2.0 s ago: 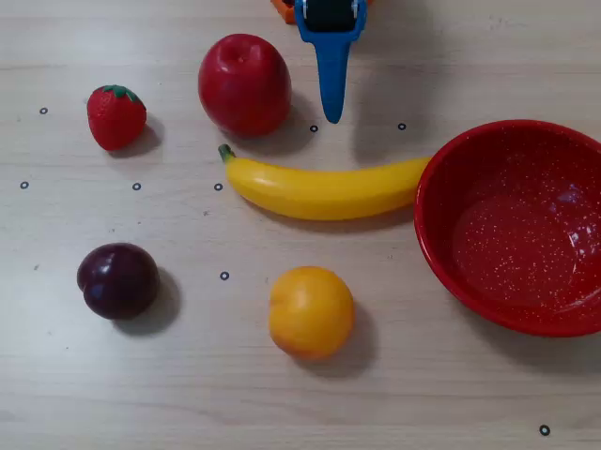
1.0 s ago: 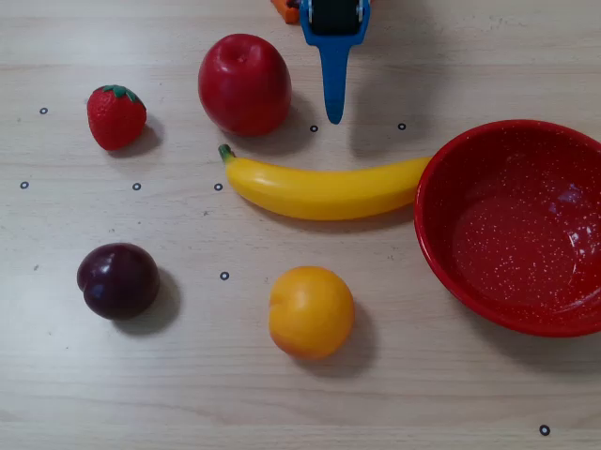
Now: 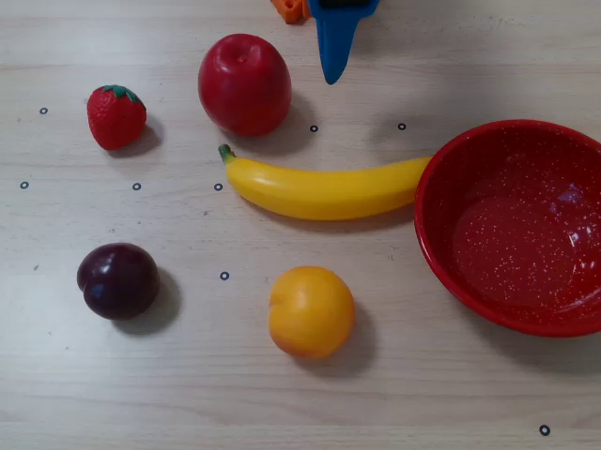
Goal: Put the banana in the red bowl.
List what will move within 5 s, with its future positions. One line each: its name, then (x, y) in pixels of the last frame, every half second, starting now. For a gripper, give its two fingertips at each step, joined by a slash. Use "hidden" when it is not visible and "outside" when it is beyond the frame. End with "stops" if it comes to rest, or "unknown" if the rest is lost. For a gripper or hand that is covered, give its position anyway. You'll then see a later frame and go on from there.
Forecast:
blue gripper: (330, 80)/(332, 82) (325, 91)/(339, 140) (321, 109)/(335, 184) (323, 131)/(336, 216) (325, 153)/(336, 249) (326, 164)/(335, 265) (327, 169)/(334, 270) (328, 174)/(332, 275) (330, 176)/(331, 262) (331, 176)/(331, 246) (330, 163)/(329, 227)

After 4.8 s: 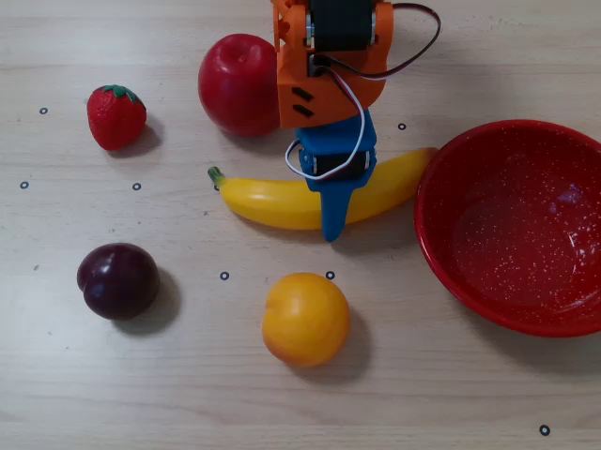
yellow banana: (326, 197) (328, 162) (338, 125) (393, 94) (512, 123) (519, 155) (539, 204) (542, 215) (540, 215) stops
blue gripper: (332, 176)/(331, 239) (329, 142)/(327, 208) (334, 107)/(335, 175) (389, 74)/(406, 145) (510, 98)/(568, 152) (510, 130)/(566, 180) (499, 154)/(592, 202) (470, 146)/(545, 181) (436, 130)/(474, 150) (401, 114)/(404, 118) (341, 116)/(342, 120)

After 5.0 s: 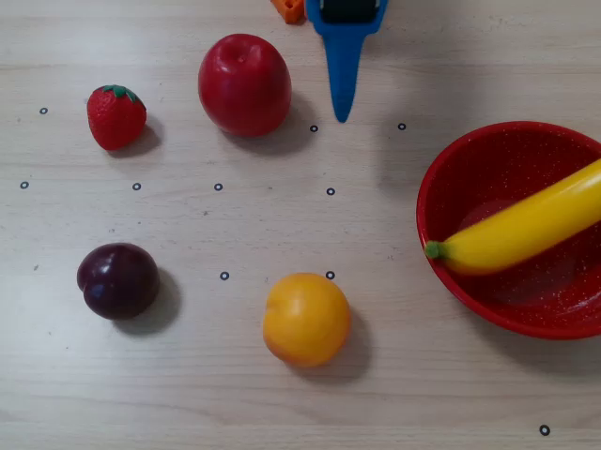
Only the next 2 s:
blue gripper: (341, 116)/(342, 120) (327, 123)/(327, 127) (328, 121)/(328, 125) stops

